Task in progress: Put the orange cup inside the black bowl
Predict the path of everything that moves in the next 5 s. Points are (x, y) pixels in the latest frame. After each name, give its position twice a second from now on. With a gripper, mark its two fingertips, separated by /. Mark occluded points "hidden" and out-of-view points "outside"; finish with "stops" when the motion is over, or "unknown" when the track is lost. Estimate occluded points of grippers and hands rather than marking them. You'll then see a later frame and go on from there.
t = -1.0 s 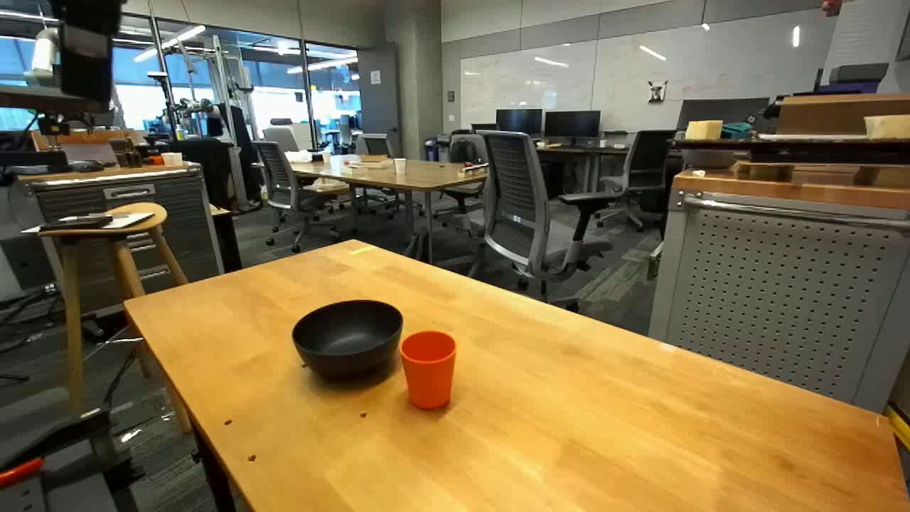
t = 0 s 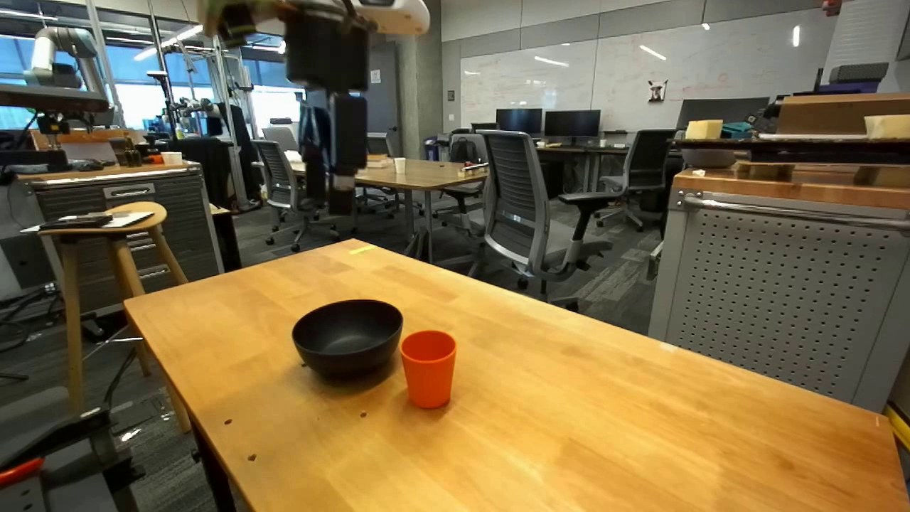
orange cup: (428, 370) (428, 370) (428, 370) (428, 370) (426, 370) (420, 361) (409, 309) (365, 272) (336, 287) (340, 311) (351, 328)
gripper: (338, 213)/(315, 199) (422, 300)/(394, 284) (454, 335)/(425, 317) (461, 358)/(432, 337) (458, 365)/(431, 338) (448, 370)/(425, 343) (445, 330)/(421, 306) (389, 249)/(364, 234) (356, 277)/(331, 263) (364, 310)/(338, 295) (377, 323)/(349, 311)

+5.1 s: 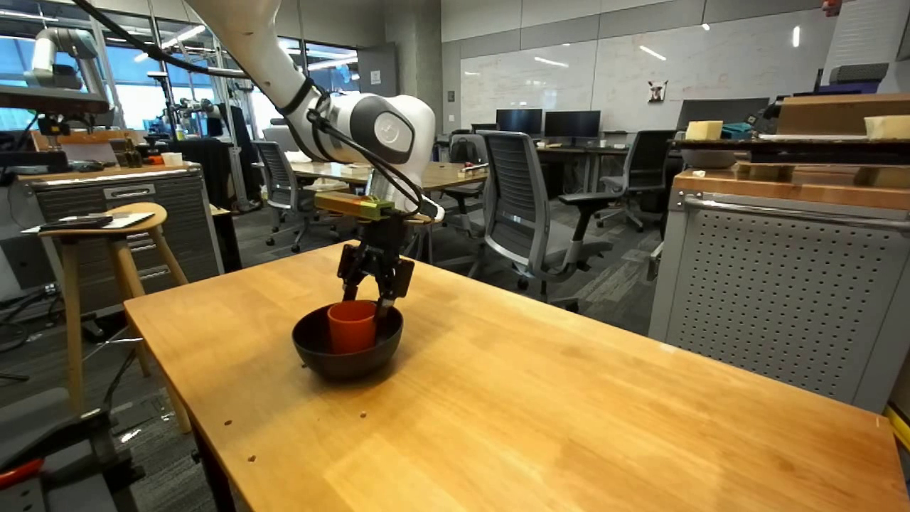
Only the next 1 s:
gripper: (378, 322)/(349, 310) (390, 301)/(353, 290) (391, 222)/(350, 221)

